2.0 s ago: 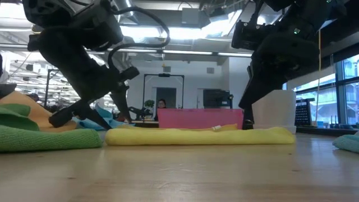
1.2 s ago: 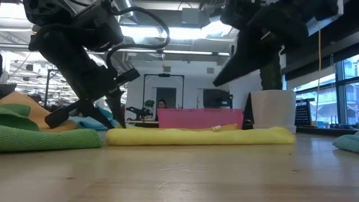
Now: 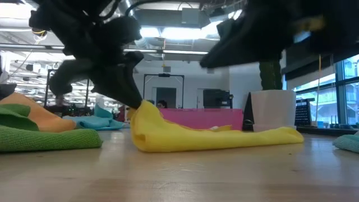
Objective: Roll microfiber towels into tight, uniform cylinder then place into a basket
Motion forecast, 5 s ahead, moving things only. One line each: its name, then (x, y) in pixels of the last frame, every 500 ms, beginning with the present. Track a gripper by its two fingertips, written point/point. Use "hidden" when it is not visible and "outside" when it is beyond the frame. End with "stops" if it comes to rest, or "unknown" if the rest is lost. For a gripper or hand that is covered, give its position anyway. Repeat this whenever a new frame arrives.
yellow microfiber towel: (202, 135) (203, 136) (205, 136) (195, 132) (186, 128) (177, 123) (185, 145) (181, 141) (171, 121) (166, 119) (167, 119)
robot's left gripper: (141, 108)/(141, 108) (140, 108)/(140, 108) (139, 110)/(139, 110) (141, 110)/(141, 110) (127, 118)/(127, 118) (66, 93)/(66, 93) (33, 23)/(33, 23) (75, 92)/(65, 93) (108, 97)/(63, 107) (118, 113)/(67, 120) (98, 118)/(36, 100)
robot's right gripper: (208, 64)/(202, 64) (186, 107)/(169, 92) (169, 158)/(160, 134) (168, 149)/(166, 141) (182, 148)/(182, 147) (278, 126)/(277, 126) (355, 110)/(355, 110) (254, 86)/(254, 86) (232, 92)/(232, 92) (218, 95)/(218, 95) (218, 95)/(218, 95)

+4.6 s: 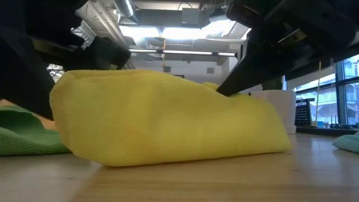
yellow microfiber towel: (165, 119) (167, 119) (167, 120) (179, 119) (199, 114) (199, 127) (197, 130) (199, 131) (199, 133) (197, 133) (195, 134)
robot's left gripper: (117, 114)/(65, 116) (111, 114)/(63, 96) (117, 111)/(83, 96) (112, 99)/(111, 98) (151, 90)/(151, 90) (155, 110)/(155, 110) (156, 115)/(155, 117) (156, 115)/(153, 118) (161, 88)/(158, 90) (160, 126)/(158, 131) (154, 118)/(152, 123)
robot's right gripper: (218, 95)/(218, 95) (218, 95)/(218, 95) (219, 96)/(219, 96) (242, 99)/(242, 99) (239, 94)/(239, 94) (239, 121)/(239, 121) (236, 122)/(237, 122) (235, 120)/(238, 116) (233, 93)/(237, 92) (232, 125)/(233, 124) (235, 124)/(236, 124)

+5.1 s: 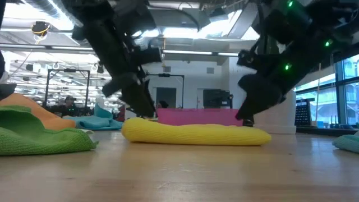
robot's left gripper: (154, 110)/(152, 115) (159, 105)/(157, 109) (151, 97)/(142, 101) (145, 98)/(126, 109) (144, 122)/(121, 142) (146, 127)/(125, 147) (140, 134)/(131, 142) (138, 140)/(138, 140) (138, 126)/(138, 126) (142, 120)/(142, 120) (140, 123)/(140, 123)
robot's right gripper: (237, 118)/(237, 118) (237, 118)/(237, 117) (248, 111)/(247, 111) (264, 127)/(253, 119) (272, 147)/(256, 133) (269, 150)/(256, 136) (265, 148)/(255, 137) (262, 146)/(254, 135) (263, 132)/(251, 120) (272, 148)/(248, 121) (264, 153)/(247, 129)

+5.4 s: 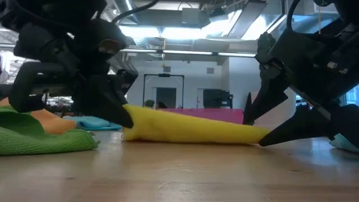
yellow microfiber towel: (191, 127) (189, 126) (188, 125) (188, 122) (187, 122) (184, 120) (180, 120) (175, 125) (171, 128) stops
robot's left gripper: (134, 125)/(134, 125) (128, 124)/(128, 124) (122, 131)/(122, 131) (122, 125)/(122, 125) (118, 114)/(118, 114) (122, 124)/(122, 124) (91, 97)/(91, 97) (102, 131)/(102, 131) (124, 112)/(121, 111) (133, 91)/(121, 89) (129, 82)/(109, 91)
robot's right gripper: (263, 150)/(247, 128) (258, 146)/(246, 128) (251, 139)/(250, 138) (255, 120)/(255, 120) (256, 127)/(256, 127) (251, 139)/(251, 140) (265, 117)/(265, 118) (242, 153)/(242, 153) (239, 158)/(240, 158) stops

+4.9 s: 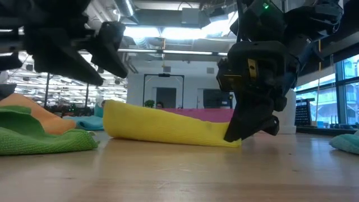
yellow microfiber towel: (170, 127) (170, 128) (172, 130) (177, 128) (180, 128) (182, 125) (183, 124) (180, 126) (178, 128) stops
robot's left gripper: (126, 77)/(105, 85) (143, 95)/(131, 102) (145, 122)/(134, 132) (143, 131)/(133, 138) (140, 136)/(136, 137) (145, 125)/(145, 125) (142, 128)/(142, 128) (141, 129)/(139, 127) (143, 108)/(136, 105) (139, 98)/(123, 109) (154, 121)/(136, 141)
robot's right gripper: (237, 157)/(238, 157) (237, 157)/(237, 157) (236, 156)/(236, 157) (236, 128)/(235, 137) (238, 93)/(229, 100) (225, 76)/(215, 72) (186, 113)/(186, 112) (188, 134)/(188, 134) (189, 139)/(189, 139) (187, 141)/(187, 141) (188, 142)/(188, 142)

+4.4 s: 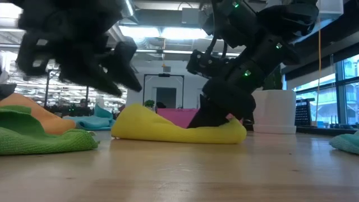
yellow microfiber towel: (177, 128) (177, 129) (177, 130) (179, 129) (180, 128) (176, 130) (173, 130) (175, 130) (182, 129) (189, 128) (189, 128)
green microfiber towel: (37, 135) (37, 135) (37, 135) (37, 135) (40, 133) (45, 124) (46, 116) (47, 113) (53, 111) (60, 112) (65, 114)
robot's left gripper: (140, 91)/(123, 98) (151, 115)/(134, 133) (156, 120)/(140, 139) (143, 136)/(139, 140) (142, 143)/(142, 143) (139, 137)/(139, 137) (138, 138)/(138, 138) (138, 138)/(138, 138) (141, 137)/(141, 137) (154, 129)/(153, 129) (146, 126)/(146, 126)
robot's right gripper: (188, 141)/(188, 141) (188, 142)/(188, 142) (187, 143)/(187, 143) (186, 141)/(186, 141) (195, 94)/(195, 93) (222, 131)/(210, 113) (223, 148)/(214, 129) (226, 144)/(225, 142) (229, 129)/(228, 129) (240, 143)/(240, 143) (229, 128)/(229, 129)

